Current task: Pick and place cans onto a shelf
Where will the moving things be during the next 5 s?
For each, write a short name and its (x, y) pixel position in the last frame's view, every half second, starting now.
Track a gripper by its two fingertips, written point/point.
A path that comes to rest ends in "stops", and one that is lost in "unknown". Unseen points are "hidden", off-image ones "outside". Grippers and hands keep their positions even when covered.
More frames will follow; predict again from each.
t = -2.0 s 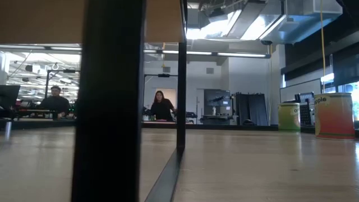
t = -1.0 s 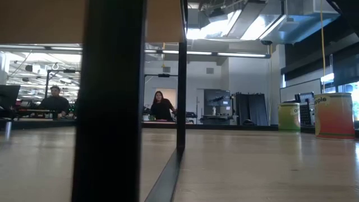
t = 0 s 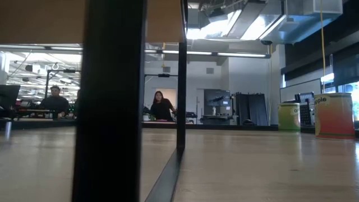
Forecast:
pineapple can: (334, 116) (334, 116) (334, 116) (334, 116) (334, 116) (330, 117) (315, 105) (283, 76) (251, 47) (209, 17) (196, 1)
right gripper: outside outside (306, 53)/(311, 52) (317, 77)/(322, 76) (326, 96)/(330, 95) (325, 98)/(329, 97) (313, 87)/(316, 86) (284, 56)/(288, 56) (256, 25)/(259, 25) outside outside

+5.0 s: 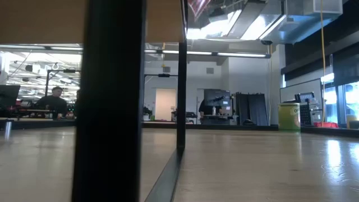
pineapple can: (196, 1) (187, 34) (164, 74) (162, 109) (162, 110) (158, 112) stops
right gripper: outside (191, 21)/(194, 22) (173, 51)/(175, 52) (168, 90)/(171, 89) (167, 89)/(170, 89) (165, 72)/(168, 71) outside outside outside outside outside

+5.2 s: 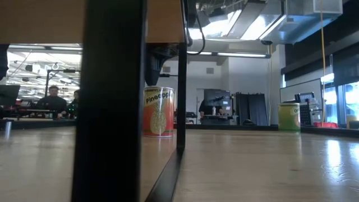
pineapple can: (158, 112) (158, 112) (158, 112) (159, 112) (160, 112) (159, 108) (160, 96) (160, 64) hidden hidden hidden
left gripper: (149, 86)/(154, 85) (150, 88)/(155, 87) (149, 92)/(154, 91) (150, 93)/(155, 93) (152, 93)/(155, 93) (151, 89)/(155, 89) (151, 77)/(154, 77) (149, 47)/(153, 46) outside outside outside

